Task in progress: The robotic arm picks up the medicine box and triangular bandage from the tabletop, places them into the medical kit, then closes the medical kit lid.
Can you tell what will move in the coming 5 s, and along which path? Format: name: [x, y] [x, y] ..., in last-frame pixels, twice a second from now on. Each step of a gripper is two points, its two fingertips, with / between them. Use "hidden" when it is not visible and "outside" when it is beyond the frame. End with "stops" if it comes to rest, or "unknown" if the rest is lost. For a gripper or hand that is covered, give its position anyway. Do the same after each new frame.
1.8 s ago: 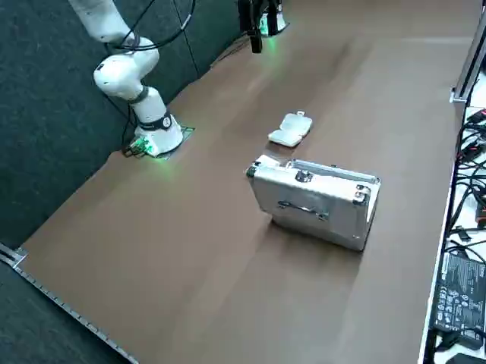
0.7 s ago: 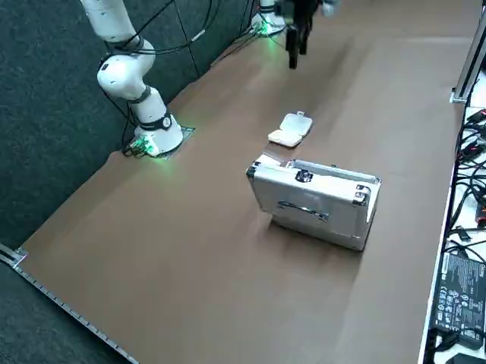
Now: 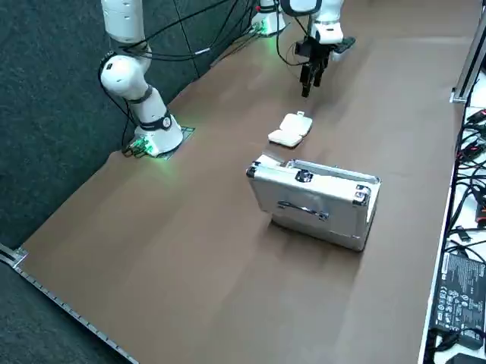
white hinged plastic medicine box: [291, 130] [291, 130] [293, 128] [295, 127] [297, 125] [296, 128] [295, 130] [294, 136] [297, 154] [299, 171] hidden
gripper: [306, 95]/[318, 85] [303, 110]/[313, 102] [300, 117]/[309, 111] [300, 118]/[304, 115] [306, 105]/[306, 104] [307, 91]/[307, 90] [309, 86]/[310, 86] [302, 111]/[302, 111] [305, 130]/[305, 130] [307, 145]/[307, 145] [307, 161]/[307, 161]

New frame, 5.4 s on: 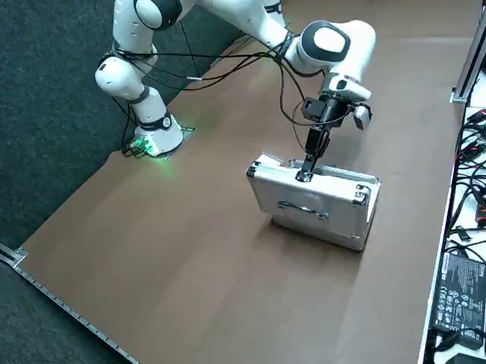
gripper: [305, 173]/[306, 174] [302, 174]/[307, 176] [300, 171]/[309, 174] [298, 171]/[308, 171] [297, 168]/[309, 167] [303, 161]/[317, 158] [301, 151]/[313, 147] [298, 136]/[308, 129] [292, 138]/[302, 131] [284, 146]/[293, 143] [279, 156]/[287, 155]

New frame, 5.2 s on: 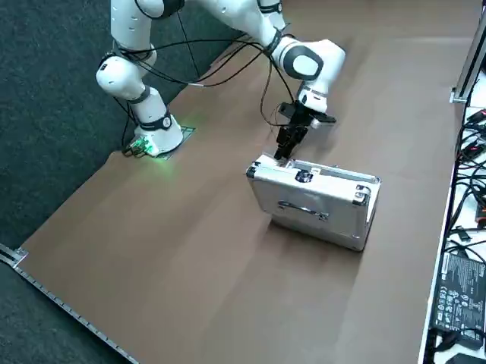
white triangular bandage in clear packet: [271, 159] [280, 153] [290, 147] [299, 136] [311, 127] [329, 148] [347, 168] [348, 179] [341, 186] [334, 192] hidden
gripper: [279, 158]/[285, 157] [280, 159]/[281, 159] [289, 150]/[289, 150] [303, 116]/[303, 116] [317, 99]/[317, 99] [350, 124]/[350, 124] [361, 152]/[361, 152] [359, 156]/[359, 155] [340, 167]/[340, 167] [336, 171]/[336, 171] [331, 180]/[331, 180]

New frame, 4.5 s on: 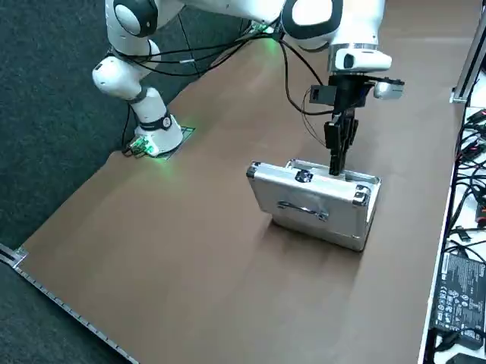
gripper: [336, 171]/[336, 171] [331, 180]/[331, 180] [332, 183]/[332, 183] [346, 181]/[348, 180] [345, 172]/[356, 165] [330, 144]/[341, 136] [311, 130]/[320, 124] [283, 158]/[287, 155] [273, 195]/[273, 195] [295, 184]/[295, 184] [327, 146]/[327, 146]

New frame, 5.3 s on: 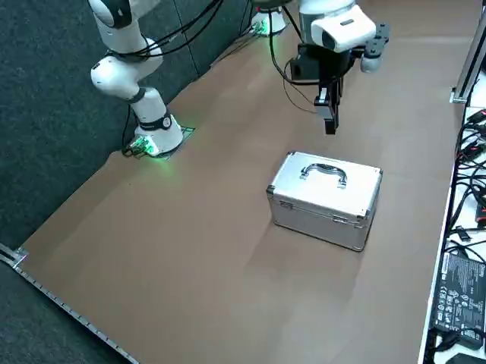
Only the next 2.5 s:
gripper: [331, 130]/[331, 129] [319, 106]/[321, 101] [294, 83]/[304, 64] [279, 62]/[291, 39] [269, 43]/[283, 24] [254, 50]/[271, 31]

